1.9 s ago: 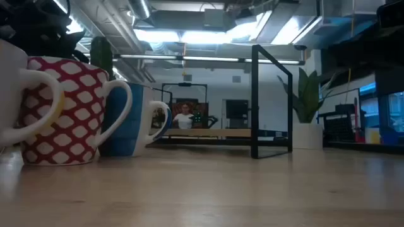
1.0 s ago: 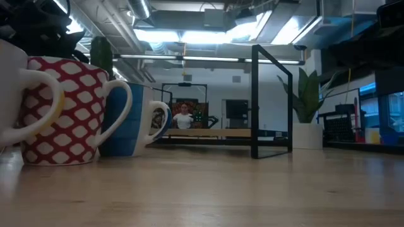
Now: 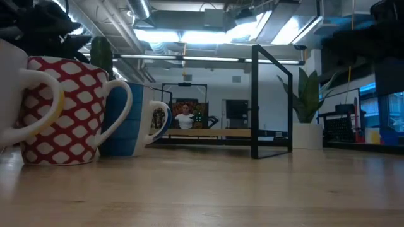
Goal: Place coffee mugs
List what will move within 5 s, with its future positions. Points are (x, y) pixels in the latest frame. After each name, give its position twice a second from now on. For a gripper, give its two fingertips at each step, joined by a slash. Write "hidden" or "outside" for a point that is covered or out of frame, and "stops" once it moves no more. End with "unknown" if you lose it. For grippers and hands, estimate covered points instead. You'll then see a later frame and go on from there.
robot's left gripper: (91, 39)/(82, 28) (110, 31)/(108, 23) (110, 34)/(109, 26) outside (122, 9)/outside (84, 74)/(82, 65) (79, 85)/(75, 76) (75, 98)/(68, 91) (73, 106)/(72, 105) (72, 103)/(72, 102) (94, 85)/(95, 85)
robot's right gripper: (335, 44)/(325, 49) (322, 35)/(321, 42) (318, 51)/(319, 56) (318, 52)/(320, 56) (318, 52)/(320, 56) (318, 52)/(320, 56) (317, 57)/(319, 61) (317, 59)/(318, 62) stops

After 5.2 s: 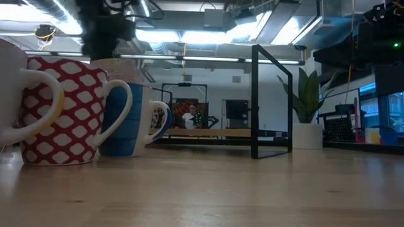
orange patterned mug: (117, 86) (158, 89) (170, 103) (167, 110) stops
black metal rack with wooden shelf: (207, 116) (207, 116) (204, 116) (199, 116) stops
robot's left gripper: (113, 78)/(114, 77) (159, 80)/(160, 80) (164, 98)/(164, 98) (165, 103)/(165, 103) (165, 104)/(165, 104) (168, 100)/(168, 100) (176, 68)/(176, 66) (161, 89)/(161, 89) (165, 103)/(165, 103) (161, 104)/(161, 104) (152, 50)/(152, 50)

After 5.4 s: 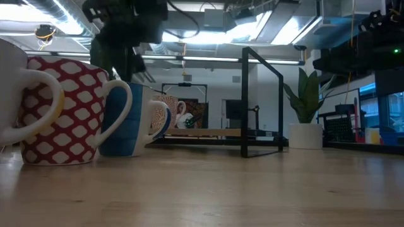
blue and white mug: (127, 119) (127, 119) (121, 117) (168, 83) (197, 94) (194, 106) (195, 108) (197, 107) stops
robot's left gripper: (128, 84)/(124, 77) (130, 110)/(123, 104) (129, 118)/(128, 118) (162, 86)/(162, 86) (188, 90)/(189, 90) (182, 106)/(182, 106) (186, 107)/(186, 107) (188, 108)/(188, 108) (191, 104)/(191, 104) stops

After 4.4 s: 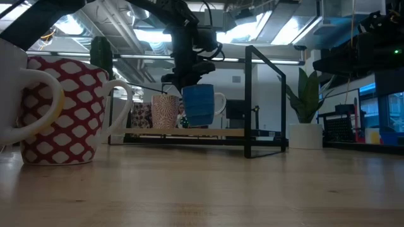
robot's left gripper: (190, 103)/(191, 103) (189, 104)/(190, 104) (189, 104)/(190, 104) (189, 105)/(190, 105) (188, 106)/(189, 106) (189, 106)/(189, 106) (189, 107)/(190, 107) (189, 108)/(192, 107) (189, 105)/(194, 104) (189, 79)/(193, 77) outside

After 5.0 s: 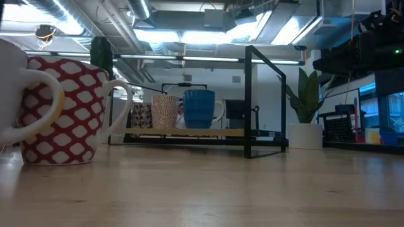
gray diamond patterned mug: hidden hidden hidden hidden hidden (63, 51) (161, 32) (208, 55) (229, 87) (234, 91) (235, 98)
robot's left gripper: outside (52, 28)/(44, 16) outside outside outside (59, 66)/(60, 65) (157, 47)/(158, 47) (205, 62)/(205, 62) (226, 90)/(227, 90) (231, 95)/(232, 95) (233, 101)/(234, 101)

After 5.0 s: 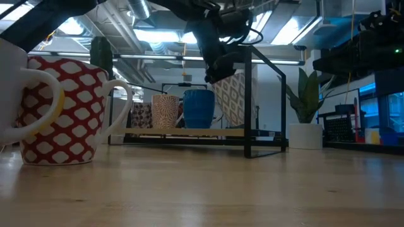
gray diamond patterned mug: (235, 98) (236, 103) (242, 106) stops
red and white lattice mug: (67, 111) (67, 111) (67, 111) (67, 111) (67, 111) (67, 111) (67, 111) (72, 111) (100, 109) (124, 94) (139, 93)
robot's left gripper: (233, 101)/(234, 101) (233, 106)/(233, 106) (238, 97)/(241, 96) (233, 58)/(235, 56) outside (122, 7)/outside (80, 55)/(79, 46) (76, 95)/(74, 90) (113, 91)/(113, 90) (144, 70)/(145, 69) (145, 90)/(146, 90)

